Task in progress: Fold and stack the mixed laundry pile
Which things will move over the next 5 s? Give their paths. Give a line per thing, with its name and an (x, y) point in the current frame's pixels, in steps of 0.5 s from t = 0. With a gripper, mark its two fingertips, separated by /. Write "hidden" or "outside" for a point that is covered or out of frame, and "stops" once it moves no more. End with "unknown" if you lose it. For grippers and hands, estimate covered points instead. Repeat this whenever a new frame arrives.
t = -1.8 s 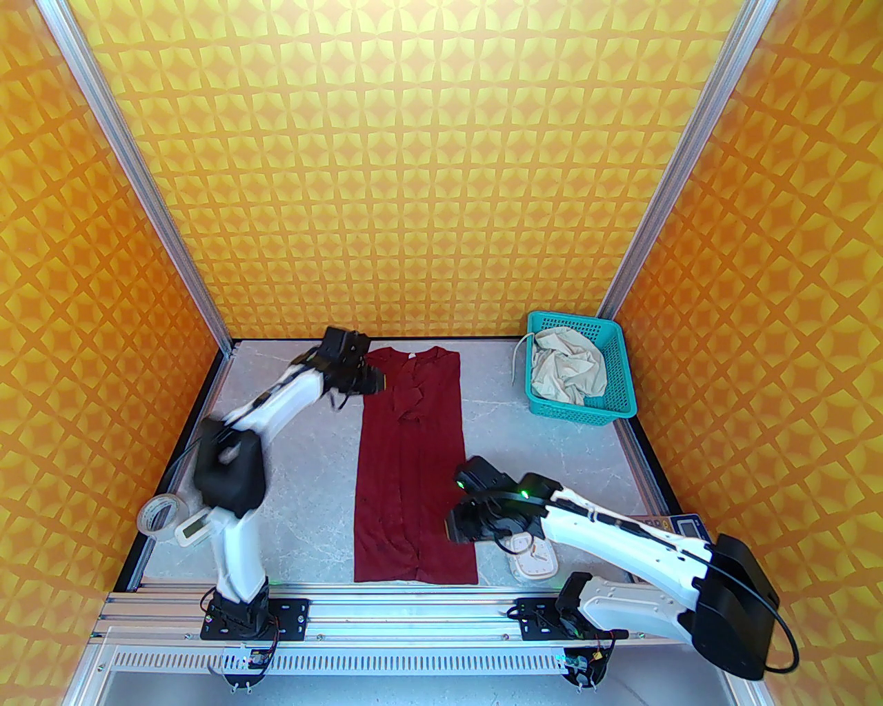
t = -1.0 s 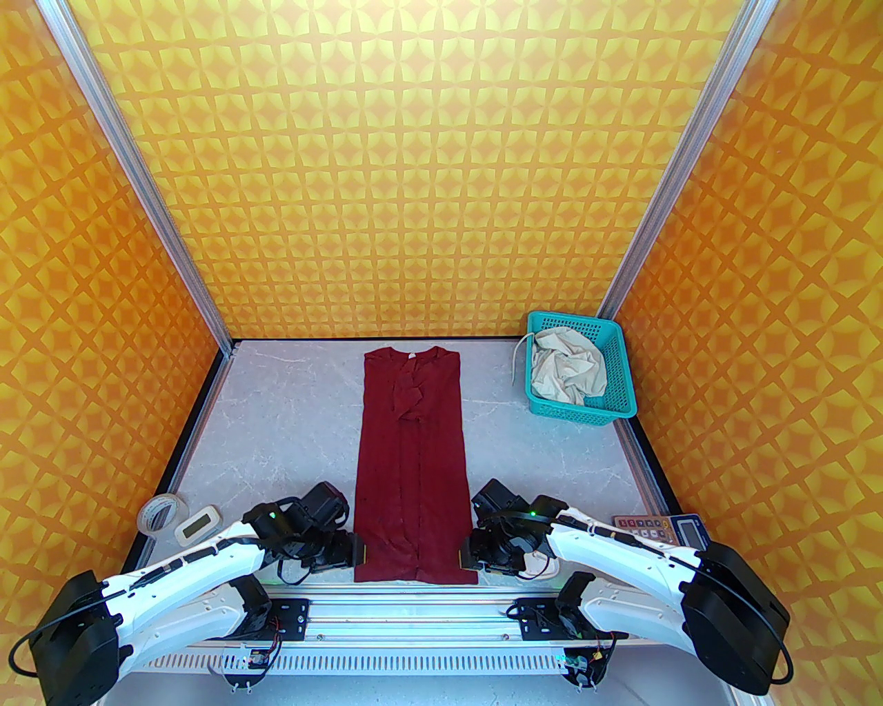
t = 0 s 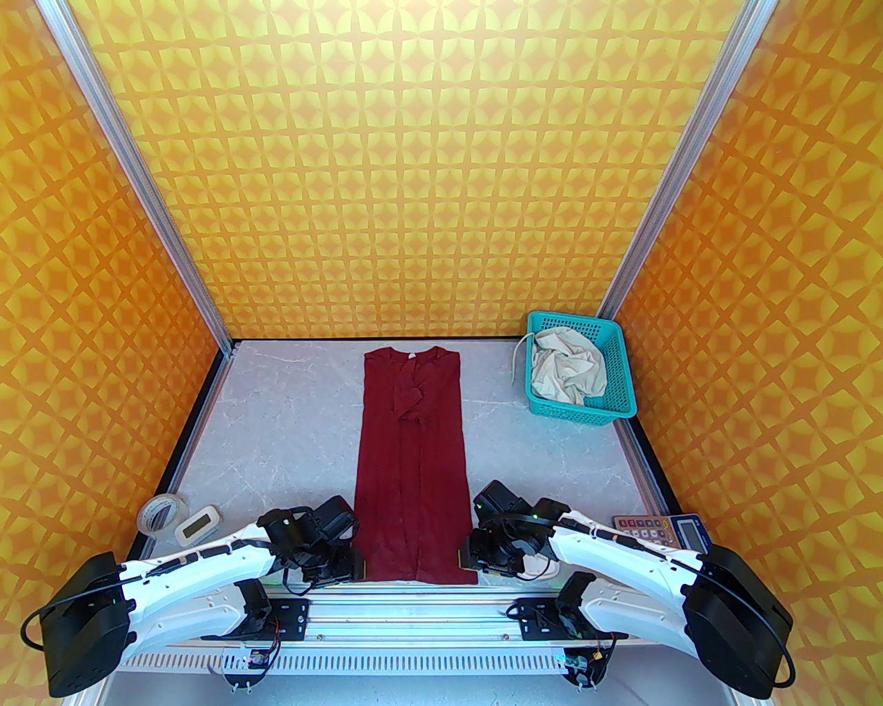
dark red shirt: (414, 466) (414, 466) (414, 466) (414, 466) (414, 466) (414, 464) (414, 461) (413, 447) (413, 424) (411, 415) (411, 413)
left gripper: (366, 568)/(355, 569) (367, 567)/(356, 568) (370, 567)/(356, 569) (362, 567)/(359, 569) (368, 561)/(366, 564) (372, 550)/(369, 552) (375, 538)/(372, 541) (376, 501)/(373, 504) (374, 447)/(371, 449) (371, 411)/(368, 415) (371, 402)/(368, 406)
right gripper: (459, 557)/(472, 558) (461, 559)/(472, 561) (457, 565)/(470, 567) (459, 565)/(464, 568) (461, 565)/(464, 568) (463, 554)/(465, 557) (464, 542)/(467, 545) (463, 504)/(465, 507) (459, 448)/(462, 452) (454, 413)/(456, 417) (447, 401)/(450, 405)

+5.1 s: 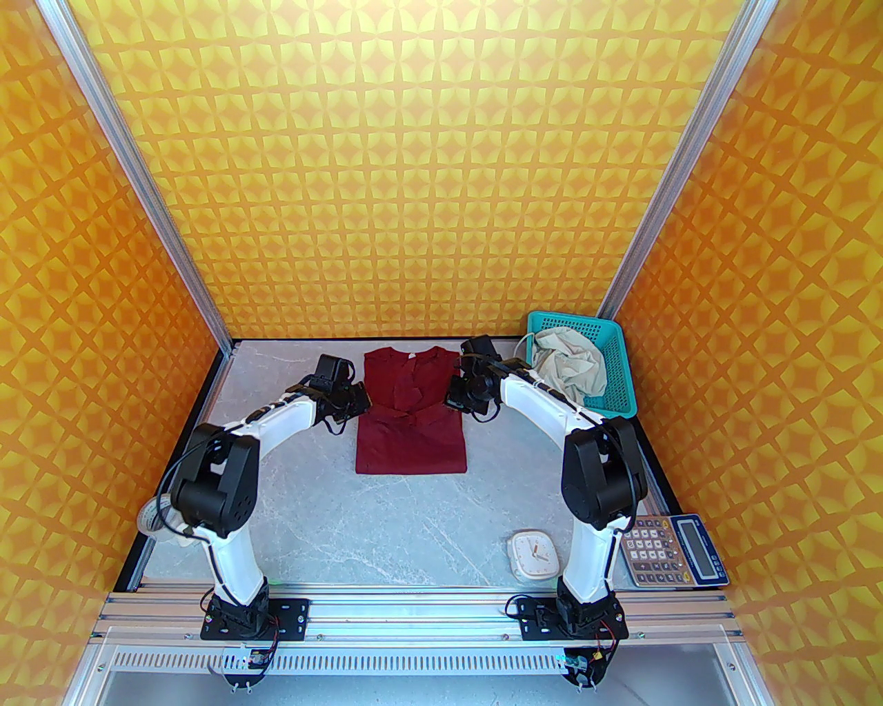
left gripper: (371, 401)/(368, 405) (370, 396)/(360, 408) (379, 393)/(371, 404) (393, 411)/(382, 422) (389, 391)/(380, 402) (377, 399)/(369, 410) (366, 437)/(357, 448) (369, 451)/(359, 463) (370, 455)/(363, 464) stops
right gripper: (446, 400)/(448, 404) (444, 393)/(457, 405) (437, 399)/(450, 412) (417, 404)/(441, 426) (429, 384)/(449, 407) (446, 390)/(462, 410) (460, 431)/(476, 447) (459, 455)/(477, 472) (457, 458)/(473, 472) (456, 461)/(468, 472) (457, 461)/(462, 466)

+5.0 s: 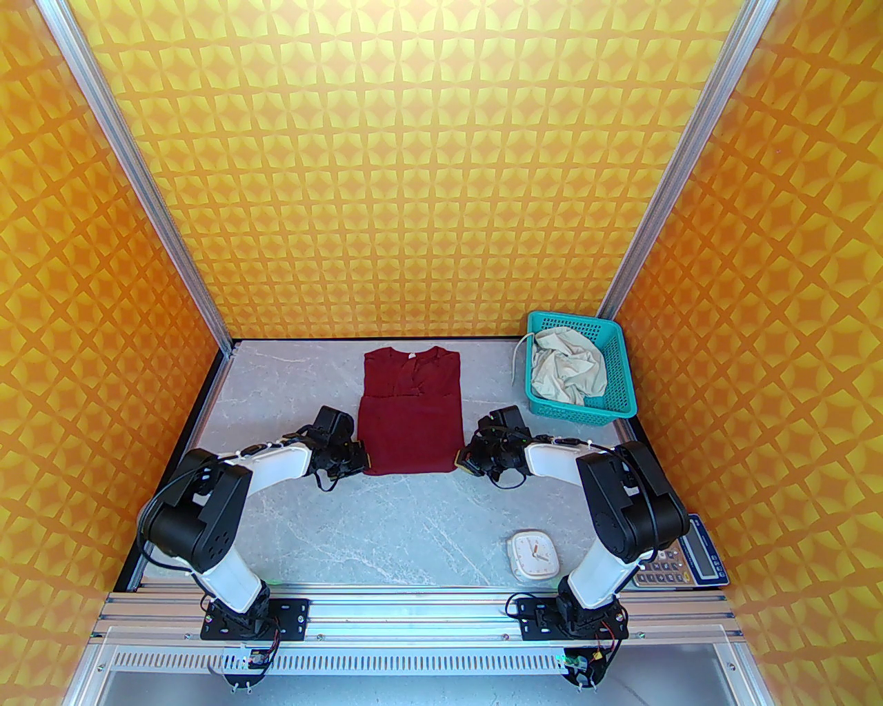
dark red shirt: (411, 412) (408, 434) (410, 421) (411, 407) (410, 401) stops
left gripper: (370, 461)/(367, 466) (364, 487)/(362, 491) (364, 450)/(362, 454) (368, 392)/(365, 396) (369, 370)/(365, 376) (367, 366)/(356, 379) (364, 356)/(357, 368) (373, 375)/(364, 385) (353, 385)/(344, 397) (334, 396)/(324, 410) (331, 396)/(317, 412)
right gripper: (457, 461)/(462, 466) (465, 487)/(469, 492) (466, 445)/(470, 451) (458, 384)/(462, 389) (450, 367)/(456, 374) (439, 360)/(454, 375) (435, 353)/(447, 368) (426, 370)/(440, 383) (405, 393)/(419, 404) (384, 416)/(397, 425) (363, 427)/(375, 432)

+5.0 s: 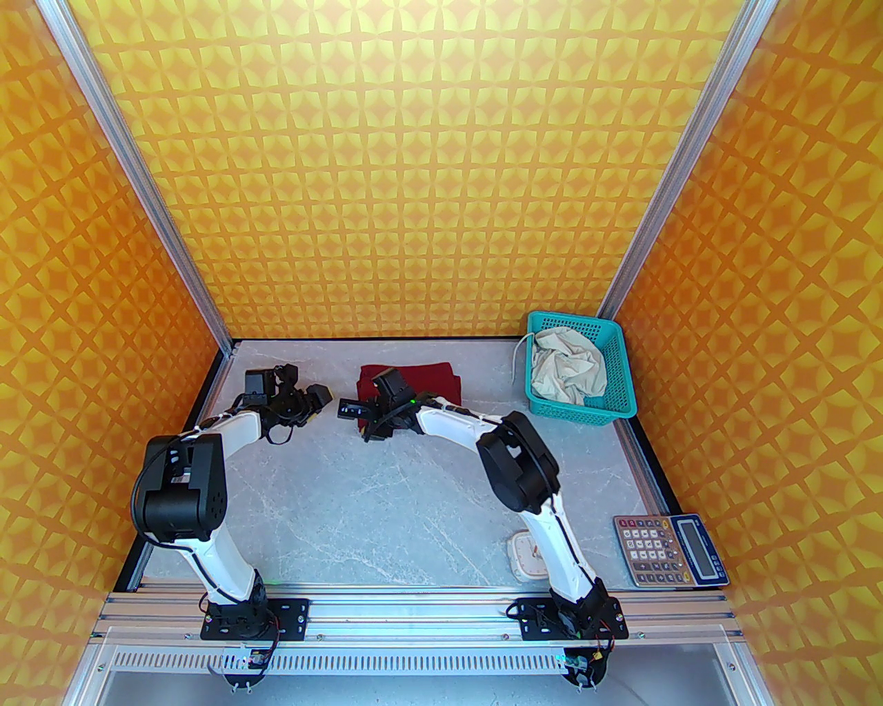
dark red shirt: (408, 397) (408, 397) (408, 397) (408, 397) (407, 396) (403, 393) (317, 376) (272, 379) (266, 384) stops
left gripper: (331, 396)/(317, 412) (331, 394)/(313, 416) (346, 390)/(328, 419) (365, 386)/(346, 420) (376, 384)/(366, 412) (367, 378)/(364, 385) (292, 352)/(288, 359) (241, 357)/(239, 364) (240, 350)/(231, 366) (266, 358)/(255, 375) (335, 389)/(328, 396)
right gripper: (363, 427)/(375, 432) (362, 429)/(371, 432) (364, 425)/(374, 429) (367, 414)/(377, 422) (367, 411)/(379, 421) (378, 421)/(389, 429) (448, 423)/(457, 437) (465, 423)/(473, 438) (485, 405)/(492, 415) (505, 389)/(512, 396) (526, 374)/(535, 382)

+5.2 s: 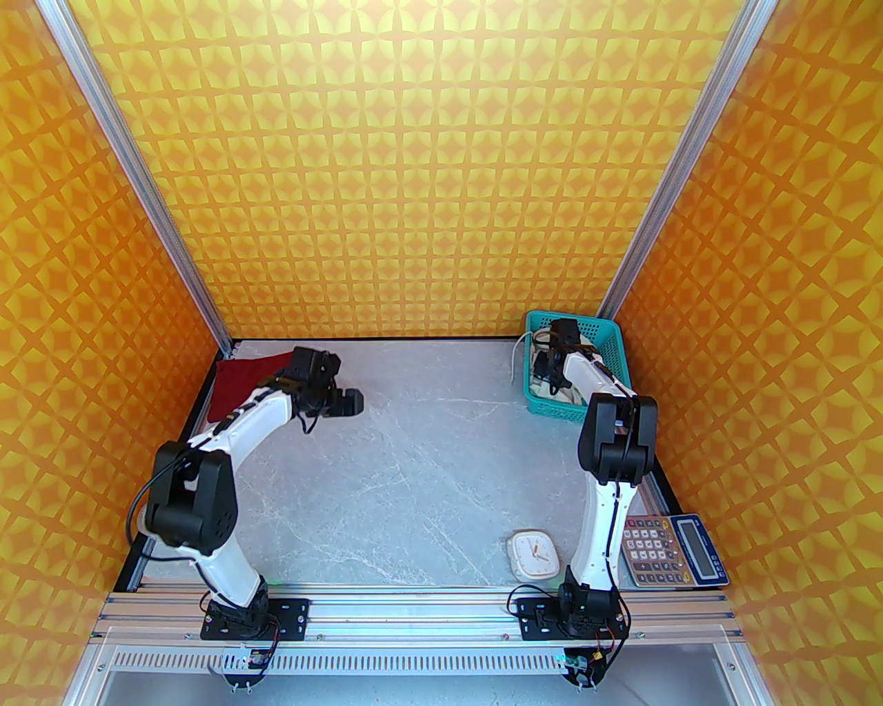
beige drawstring shorts: (566, 367) (561, 362) (520, 374) (465, 415) (453, 452) (452, 454) (446, 446) (380, 411) (373, 449) (402, 478) (402, 477)
teal plastic basket: (578, 367) (578, 367) (563, 377) (540, 390) (539, 390) (539, 390) (539, 390) (539, 390) (549, 381) (555, 375) (556, 375)
left gripper: (363, 401)/(357, 404) (362, 407)/(357, 410) (358, 398)/(353, 401) (356, 401)/(352, 405) (366, 427)/(362, 432) (434, 434)/(428, 441) (451, 427)/(446, 434) (377, 372)/(373, 379) (413, 424)/(408, 432) (407, 447)/(400, 454) (368, 447)/(361, 451)
right gripper: (534, 368)/(544, 376) (533, 367)/(536, 373) (495, 376)/(498, 383) (431, 425)/(435, 432) (390, 487)/(399, 496) (479, 433)/(485, 439) (510, 434)/(515, 439) (499, 441)/(504, 448) (517, 432)/(521, 438) (497, 436)/(503, 441) (447, 447)/(455, 451)

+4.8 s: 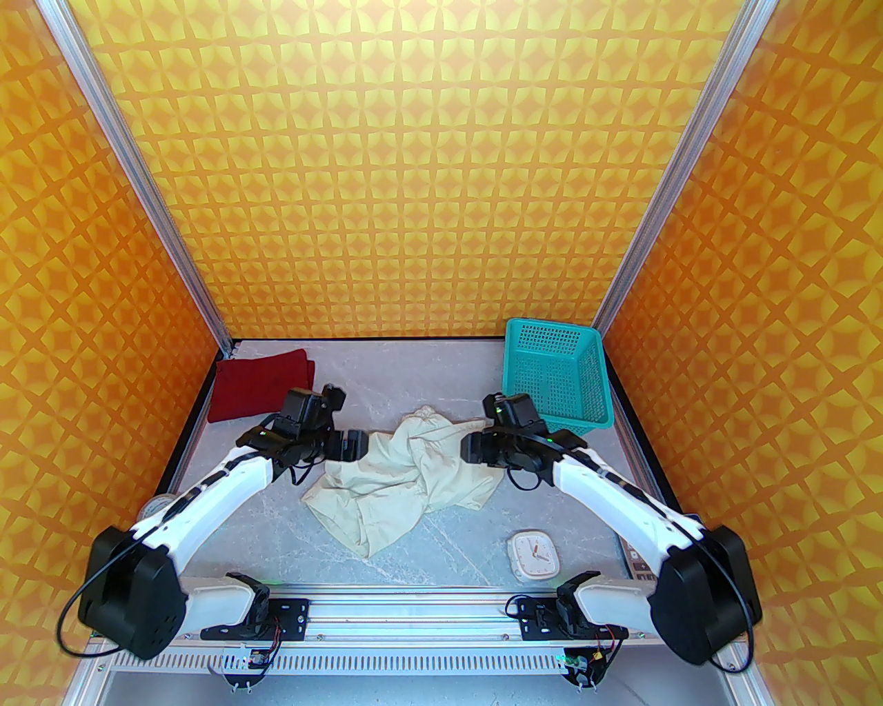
beige drawstring shorts: (402, 477) (402, 477) (379, 422) (377, 446) (373, 498) (373, 498) (375, 502) (375, 503) (405, 407) (426, 398) (405, 443)
left gripper: (368, 444)/(360, 448) (368, 451)/(363, 456) (357, 382)/(353, 387) (350, 403)/(345, 408) (349, 445)/(342, 450) (381, 404)/(374, 410) (428, 418)/(418, 423) (421, 425)/(417, 429) (405, 341)/(401, 347) (381, 310)/(377, 318) (392, 334)/(388, 340)
right gripper: (461, 447)/(469, 451) (426, 447)/(435, 452) (419, 397)/(422, 403) (438, 419)/(443, 424) (457, 461)/(464, 465) (429, 443)/(436, 448) (468, 484)/(476, 488) (470, 491)/(476, 495) (477, 407)/(482, 413) (513, 371)/(518, 380) (506, 413)/(512, 419)

